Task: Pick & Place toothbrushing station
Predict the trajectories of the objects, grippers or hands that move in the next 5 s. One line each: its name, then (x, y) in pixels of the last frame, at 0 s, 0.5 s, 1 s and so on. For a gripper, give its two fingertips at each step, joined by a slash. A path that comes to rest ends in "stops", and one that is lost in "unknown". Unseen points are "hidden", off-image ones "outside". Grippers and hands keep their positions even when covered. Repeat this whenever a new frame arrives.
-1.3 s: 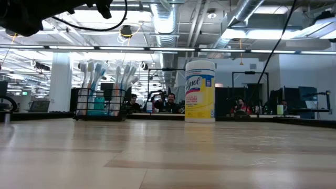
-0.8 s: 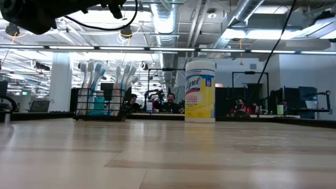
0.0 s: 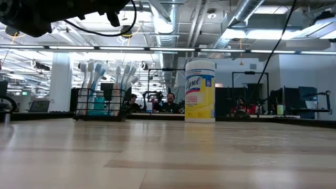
pale green toothbrush: (156, 4) (144, 11) (132, 17) (120, 24) (114, 35) (111, 48) (112, 54) (114, 64) (115, 75) (117, 86) (117, 86)
robot's left gripper: outside outside (135, 0)/outside (120, 16)/(121, 16) (116, 36)/(117, 36) (113, 49)/(113, 49) (114, 54)/(114, 54) (116, 70)/(116, 70) (115, 81)/(116, 81) (118, 87)/(119, 87) (116, 86)/(119, 86)
robot's right gripper: outside outside outside outside outside (172, 2)/(174, 5) (176, 5)/(179, 9) (177, 6)/(179, 9) (177, 6)/(179, 9) (179, 8)/(181, 11) (180, 11)/(183, 13)

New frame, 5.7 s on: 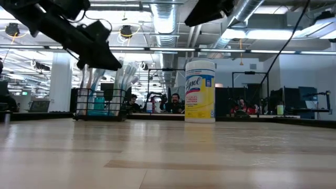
robot's left gripper: (117, 70)/(121, 67) (116, 47)/(117, 43) (110, 28)/(108, 23) (101, 39)/(99, 34) (82, 28)/(77, 22) (80, 30)/(74, 24) (83, 33)/(78, 27) (81, 26)/(75, 20) (83, 36)/(77, 31) (84, 44)/(78, 39) (80, 23)/(75, 17)
robot's right gripper: (185, 24)/(187, 25) (210, 11)/(210, 14) (230, 22)/(230, 25) (246, 31)/(245, 34) (257, 33)/(256, 36) (264, 31)/(263, 34) (263, 33)/(263, 36) (266, 42)/(265, 45) (266, 49)/(265, 51) stops

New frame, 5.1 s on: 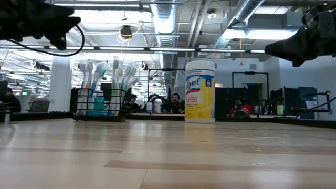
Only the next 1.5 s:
robot's left gripper: (80, 20)/(75, 14) (89, 30)/(87, 25) (90, 30)/(88, 25) (90, 35)/(87, 29)

